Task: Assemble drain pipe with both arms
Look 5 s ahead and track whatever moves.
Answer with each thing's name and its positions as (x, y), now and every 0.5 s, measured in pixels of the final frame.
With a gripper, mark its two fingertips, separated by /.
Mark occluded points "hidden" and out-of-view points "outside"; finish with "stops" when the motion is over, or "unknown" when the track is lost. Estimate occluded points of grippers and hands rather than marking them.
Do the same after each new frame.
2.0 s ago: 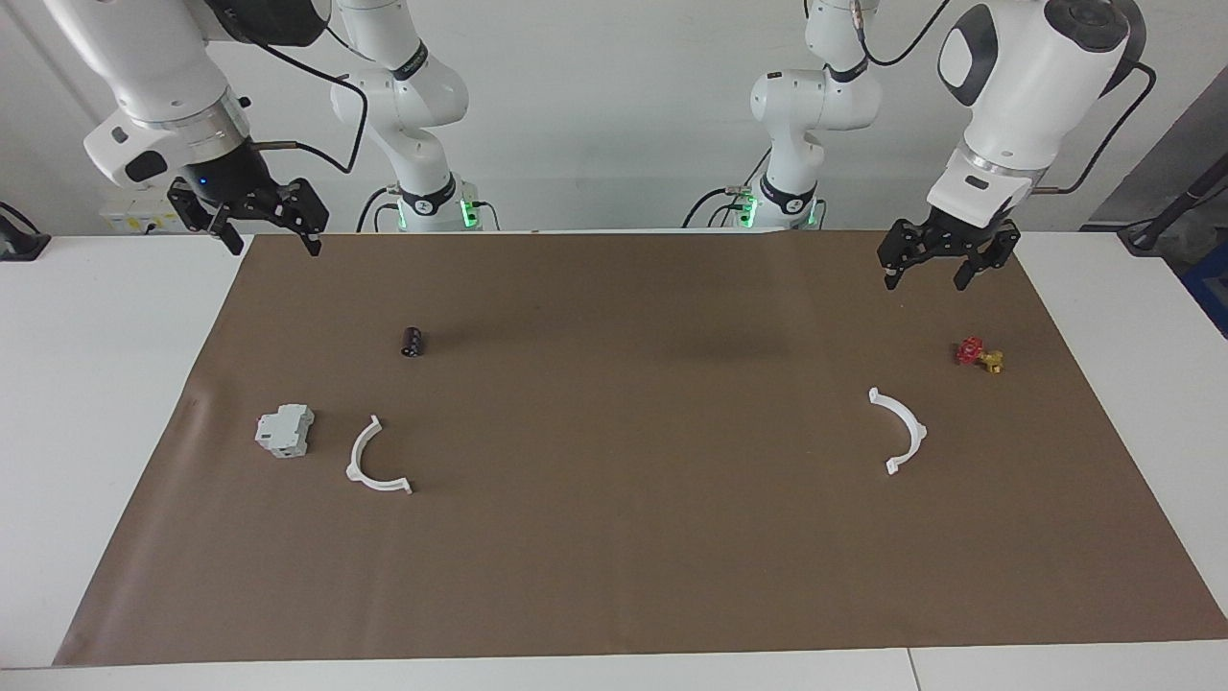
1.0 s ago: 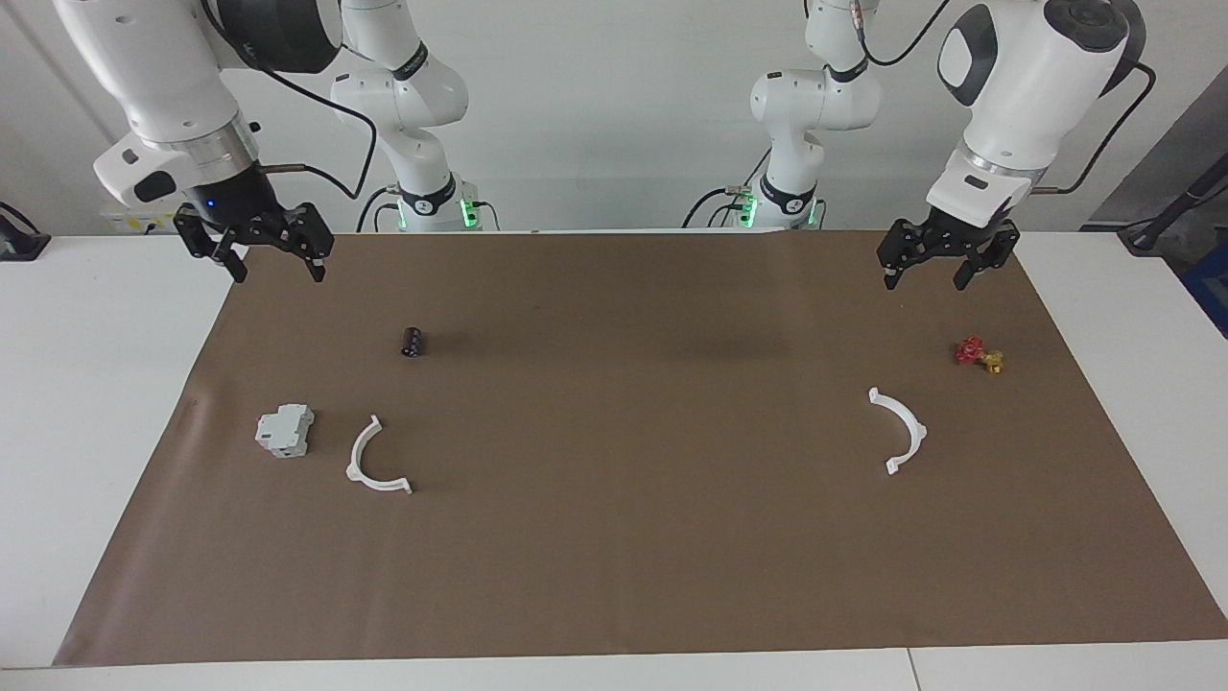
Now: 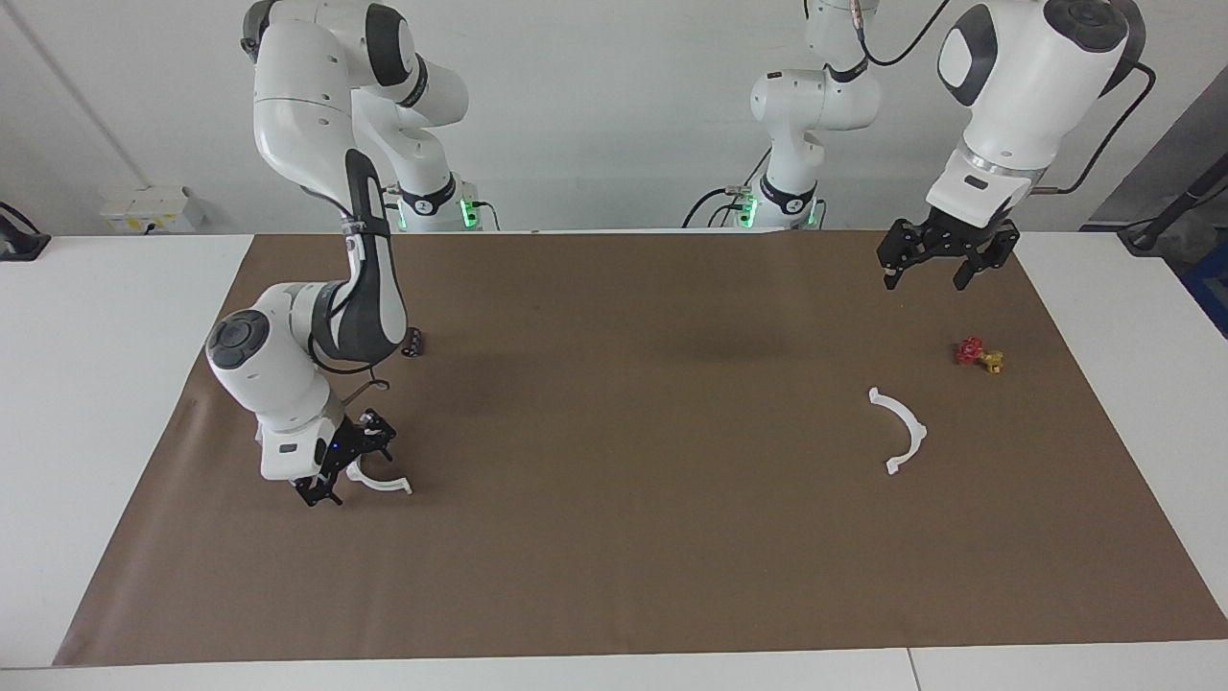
white half-ring pipe clamp: (374, 457) (374, 457) (379, 455) (413, 444) (526, 419) (611, 402) (637, 396) stops
robot's right gripper: (337, 499)/(383, 460) (338, 494)/(379, 459) (355, 484)/(365, 476) (385, 465)/(397, 458) (513, 429)/(525, 426) (595, 411)/(607, 408) (617, 406)/(628, 403) (617, 409)/(627, 407) (608, 413)/(618, 410) (608, 416)/(618, 413) (596, 418)/(630, 408)

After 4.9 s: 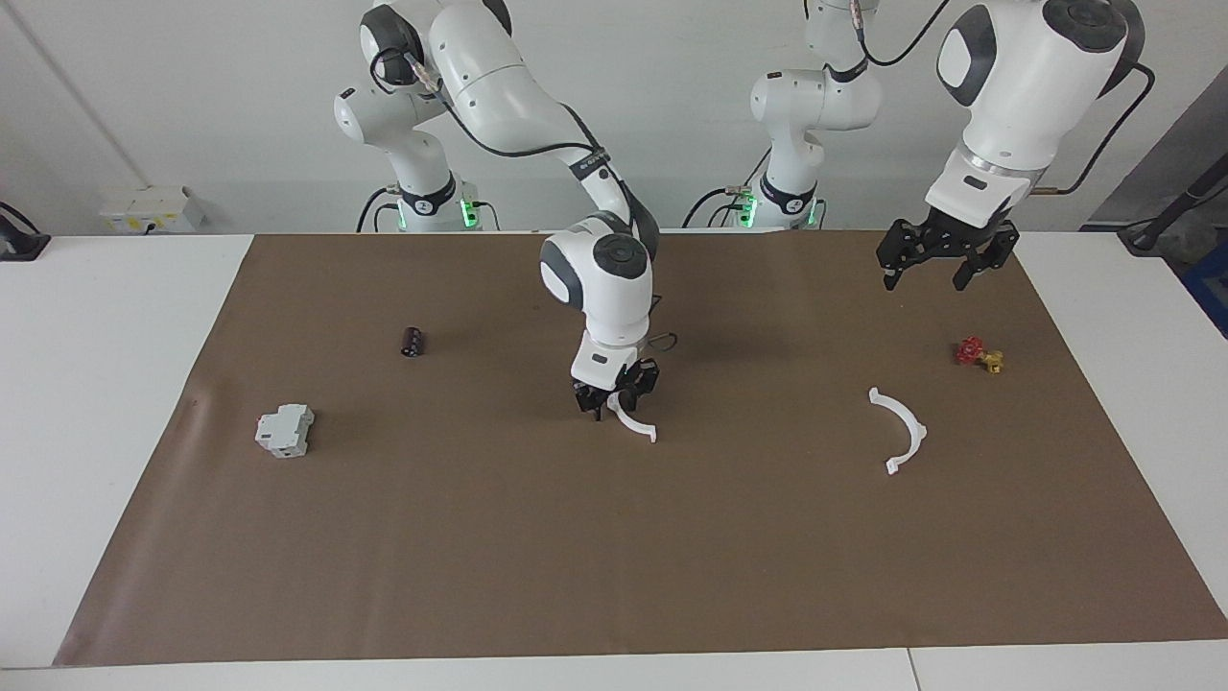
robot's left gripper: (894, 284)/(958, 284) (895, 304)/(957, 302) (895, 364)/(951, 359) (885, 402)/(931, 388) (892, 402)/(932, 383) (901, 402)/(937, 380) (885, 413)/(919, 389) (893, 414)/(926, 389) (890, 417)/(922, 391) (891, 416)/(917, 396) (898, 407)/(901, 405)
robot's right gripper: (597, 418)/(627, 409) (549, 400)/(605, 390) (398, 369)/(463, 374) (302, 323)/(366, 332) (236, 295)/(302, 300) (222, 244)/(292, 248) (219, 247)/(290, 251) (230, 253)/(303, 253) stops

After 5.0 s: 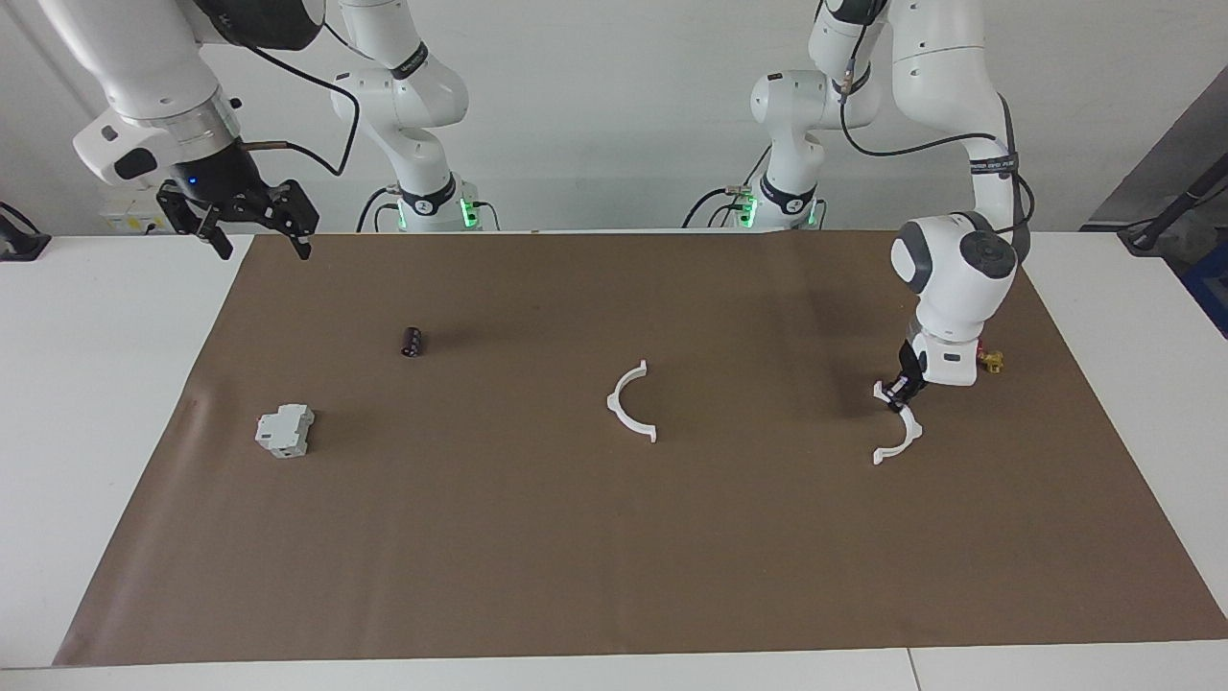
white half-ring pipe clamp: (898, 422) (868, 422) (761, 411) (698, 403) (691, 398) (679, 397) (672, 393) (672, 395) (674, 399) stops
robot's left gripper: (898, 407)/(900, 405) (851, 402)/(853, 400) (728, 391)/(730, 388) (693, 383)/(695, 381) (681, 377)/(683, 375) (676, 378)/(678, 376) (668, 375)/(670, 373) (670, 376)/(671, 374) (671, 381)/(673, 379) stops

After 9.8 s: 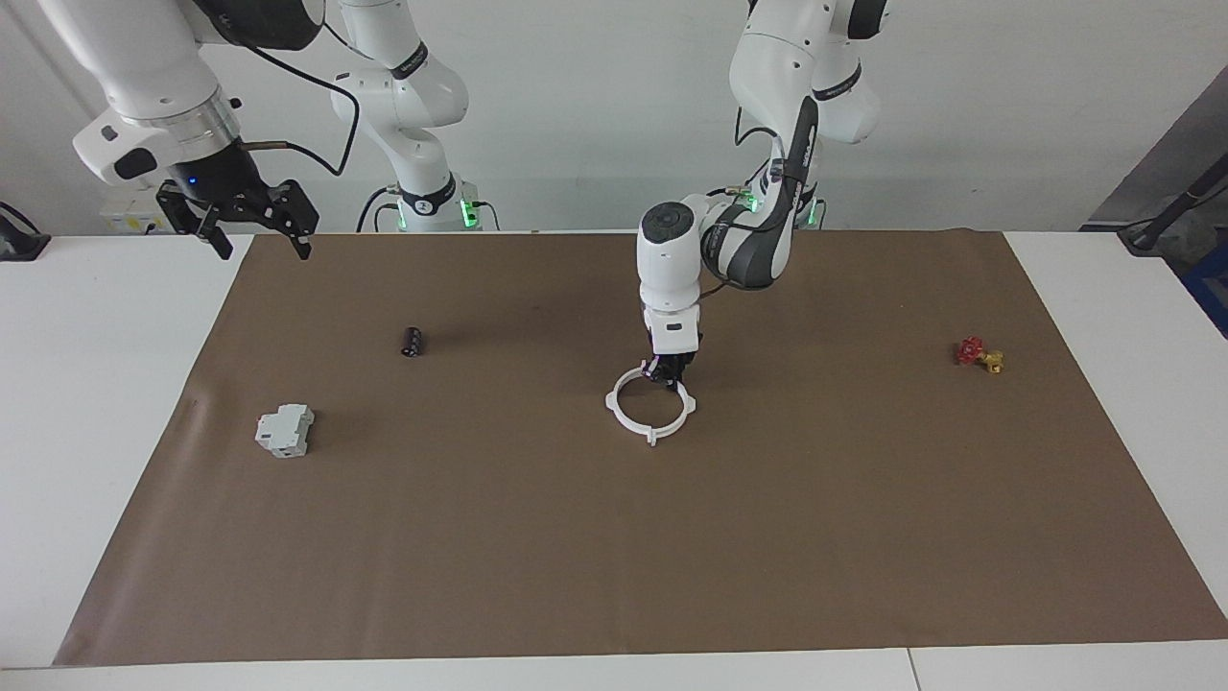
robot's left gripper: (673, 387)/(675, 385) (673, 387)/(675, 385) (673, 387)/(675, 385) (674, 385)/(676, 383) (674, 385)/(676, 383) (666, 390)/(692, 364) (663, 390)/(694, 360) (685, 378)/(716, 345) (777, 317)/(819, 286) (894, 278)/(951, 263) (922, 281)/(981, 276)

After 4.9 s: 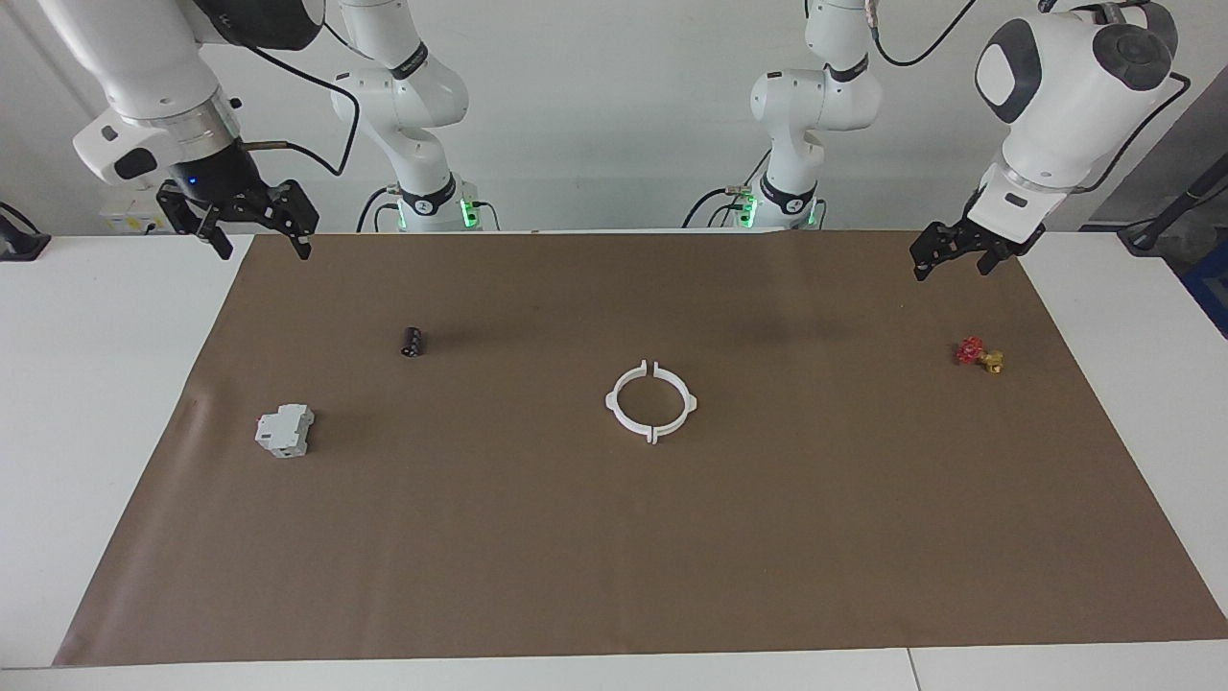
robot's left gripper: (924, 275)/(984, 269) (917, 284)/(977, 280) (914, 286)/(975, 283) (911, 289)/(971, 286) (910, 285)/(970, 283) (912, 281)/(973, 278) (870, 278)/(934, 281) (873, 278)/(936, 280) (889, 258)/(955, 259) stops

